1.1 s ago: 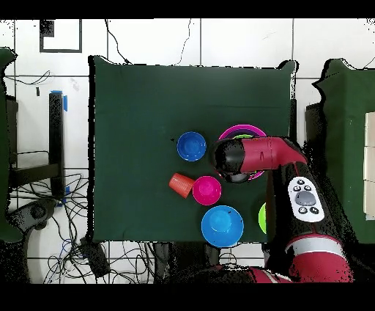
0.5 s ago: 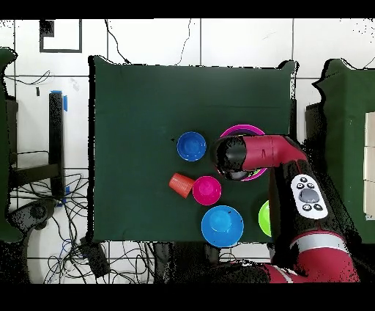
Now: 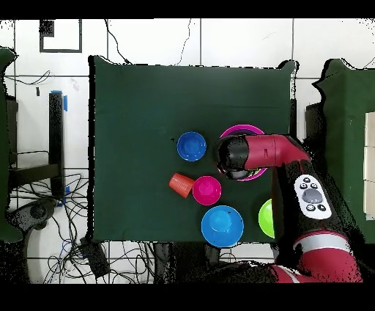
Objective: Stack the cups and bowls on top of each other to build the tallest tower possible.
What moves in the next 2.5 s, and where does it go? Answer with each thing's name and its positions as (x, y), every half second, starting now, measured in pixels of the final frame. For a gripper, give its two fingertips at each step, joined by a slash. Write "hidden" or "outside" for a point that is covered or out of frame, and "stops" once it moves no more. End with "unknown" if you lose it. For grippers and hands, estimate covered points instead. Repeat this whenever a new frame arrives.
gripper: (231, 167)/(242, 164) (230, 166)/(241, 162) (231, 165)/(243, 161) (227, 173)/(239, 170) (225, 193)/(237, 191) (216, 213)/(228, 210)

